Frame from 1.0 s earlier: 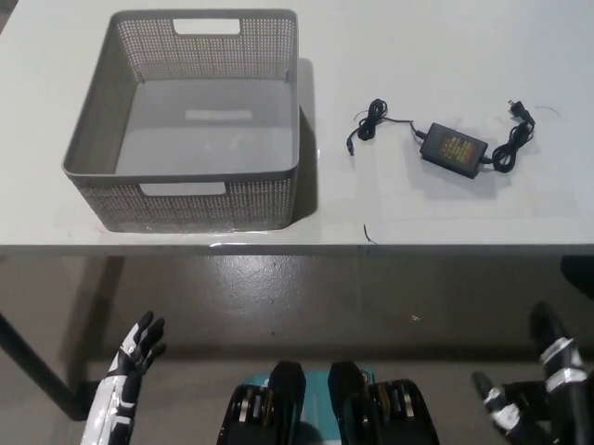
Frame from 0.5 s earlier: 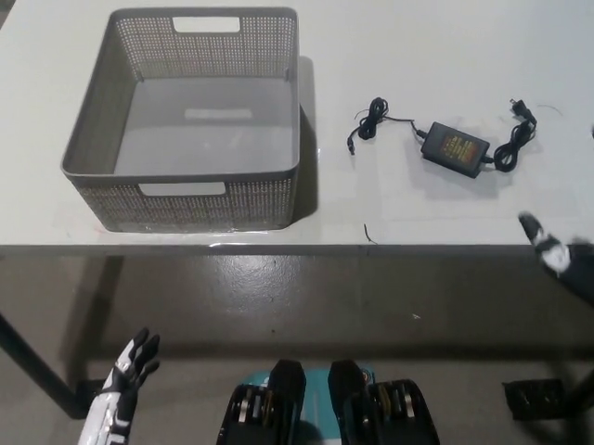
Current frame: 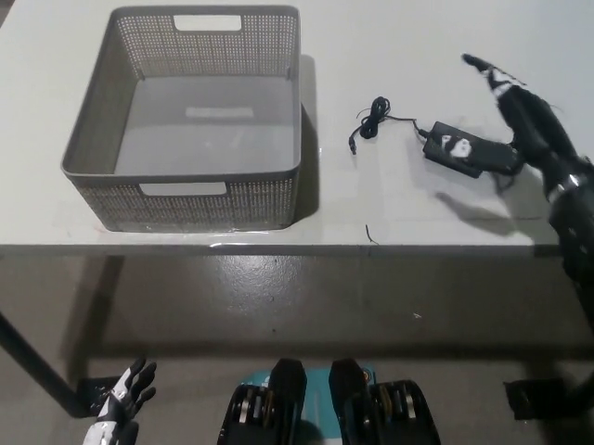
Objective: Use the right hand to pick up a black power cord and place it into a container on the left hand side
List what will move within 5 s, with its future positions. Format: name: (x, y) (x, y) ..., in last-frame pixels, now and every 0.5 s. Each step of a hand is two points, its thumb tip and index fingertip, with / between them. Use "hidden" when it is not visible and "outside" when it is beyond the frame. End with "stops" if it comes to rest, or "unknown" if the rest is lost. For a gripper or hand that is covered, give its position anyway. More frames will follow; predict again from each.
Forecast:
black power cord with adapter: (451, 146) (451, 146) (451, 146) (451, 146) (448, 148) (445, 151) (450, 147) (461, 113) hidden hidden (201, 9)
left robot hand: (135, 425)/(142, 360) (134, 430)/(144, 362) (143, 423)/(143, 357) (155, 408)/(142, 342) (168, 405)/(148, 341) (173, 392)/(151, 328) (184, 390)/(163, 326) (190, 394)/(168, 329) (192, 406)/(170, 341) (200, 424)/(179, 356) (223, 441)/(209, 369)
right robot hand: (432, 139)/(463, 57) (424, 148)/(443, 85) (439, 147)/(461, 94) (443, 161)/(462, 106) (423, 179)/(444, 124) (422, 179)/(442, 132) (436, 171)/(448, 126) (451, 136)/(466, 92) (452, 25)/(465, 17) (361, 0)/(375, 0) (207, 11)/(224, 0)

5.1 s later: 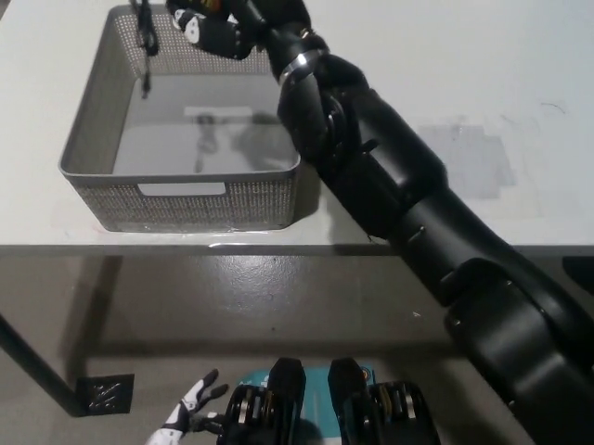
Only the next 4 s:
black power cord with adapter: (201, 9) (214, 29) (226, 140) (221, 174) stops
left robot hand: (228, 443)/(216, 372) (252, 443)/(239, 375) (263, 439)/(251, 360) (271, 433)/(260, 354) (263, 419)/(254, 340) (234, 383)/(232, 309) (210, 358)/(210, 290) (204, 348)/(205, 284) (202, 353)/(201, 292)
right robot hand: (174, 14)/(192, 0) (188, 39)/(204, 0) (213, 63)/(250, 0) (278, 51)/(332, 0) (348, 126)/(410, 96) (426, 407)/(473, 335) (417, 405)/(462, 326) (417, 400)/(461, 321) (415, 399)/(457, 316)

